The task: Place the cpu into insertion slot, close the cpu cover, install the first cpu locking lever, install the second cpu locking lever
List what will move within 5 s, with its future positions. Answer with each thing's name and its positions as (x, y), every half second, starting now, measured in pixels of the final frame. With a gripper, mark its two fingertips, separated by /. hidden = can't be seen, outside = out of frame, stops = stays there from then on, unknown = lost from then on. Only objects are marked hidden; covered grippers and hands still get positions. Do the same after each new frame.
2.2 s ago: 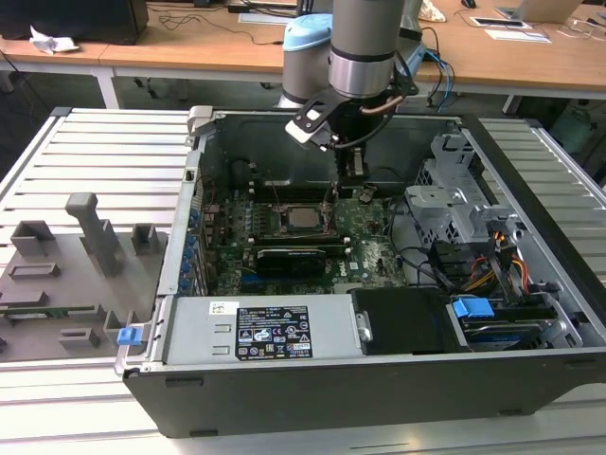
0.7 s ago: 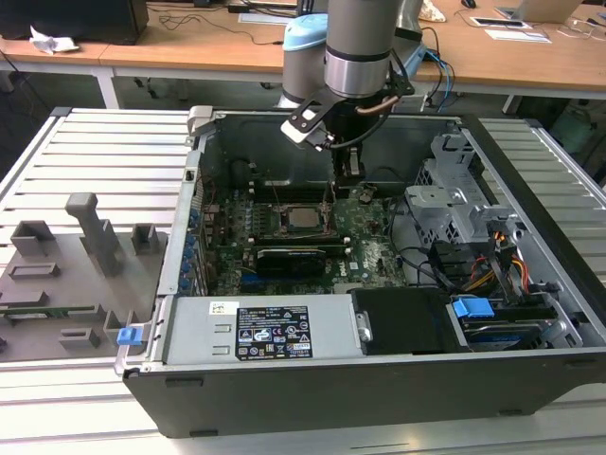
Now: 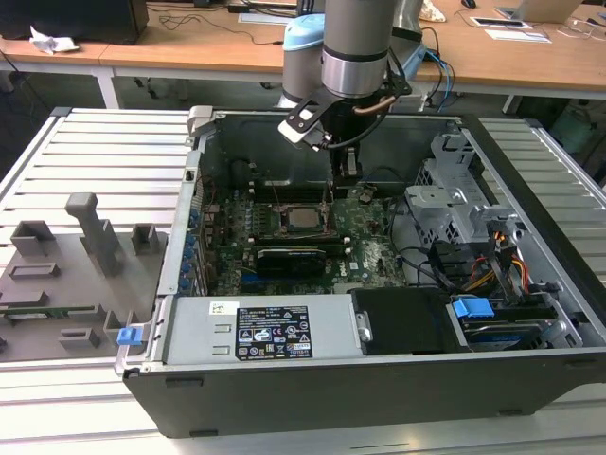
metal CPU cover: (324, 206) (312, 213) (305, 218) stops
gripper: (339, 198)/(339, 198) (337, 198)/(336, 198) (335, 198)/(335, 198) (331, 198)/(331, 198) (328, 199)/(328, 198) (324, 199)/(324, 199) (322, 199)/(322, 199) (319, 201)/(319, 201) (310, 205)/(310, 205) (307, 209)/(307, 208) (305, 209)/(305, 209)

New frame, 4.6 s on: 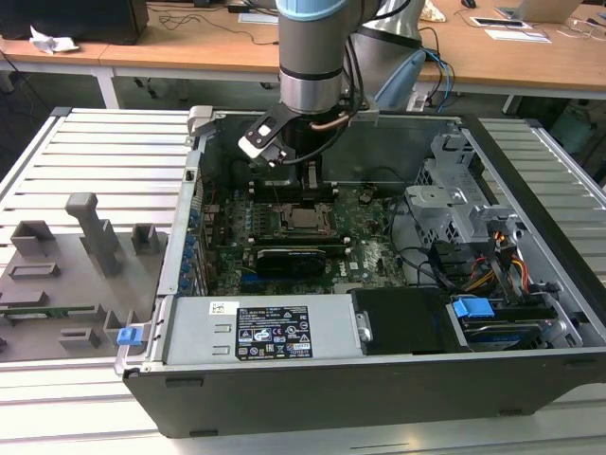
gripper: (307, 209)/(306, 209) (304, 210)/(304, 209) (298, 211)/(298, 211) (295, 214)/(295, 213) (293, 216)/(293, 216) (291, 218)/(291, 217) (291, 218)/(291, 217) (299, 218)/(299, 217) (304, 218)/(304, 217) stops

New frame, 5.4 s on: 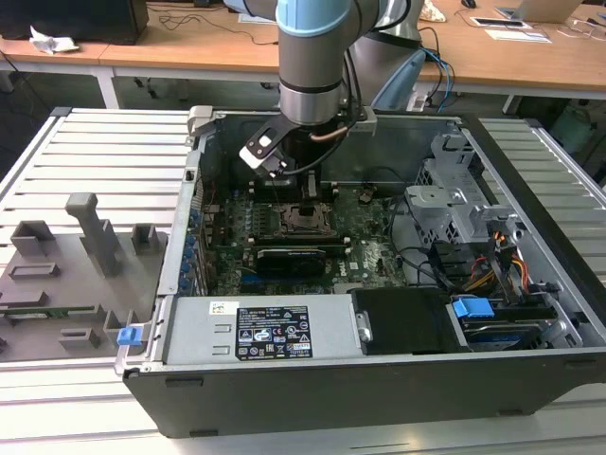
gripper: (306, 215)/(306, 215) (306, 215)/(306, 214) (306, 214)/(306, 214) (306, 213)/(306, 213) (307, 210)/(307, 210) (307, 209)/(307, 208) (307, 204)/(307, 204) (308, 198)/(308, 197) (309, 192)/(309, 191) (310, 184)/(309, 184) (310, 184)/(310, 184)

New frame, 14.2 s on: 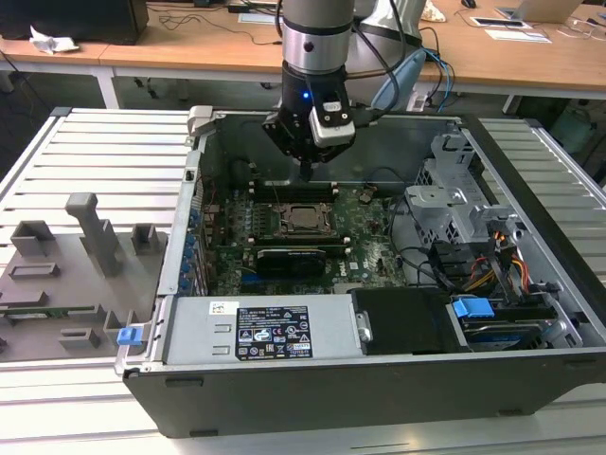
gripper: (306, 180)/(305, 180) (305, 179)/(305, 179) (304, 179)/(304, 179) (304, 179)/(303, 179) (303, 179)/(303, 179) (302, 179)/(301, 179) (299, 179)/(299, 180) (295, 180)/(295, 180) (288, 184)/(287, 184) stops

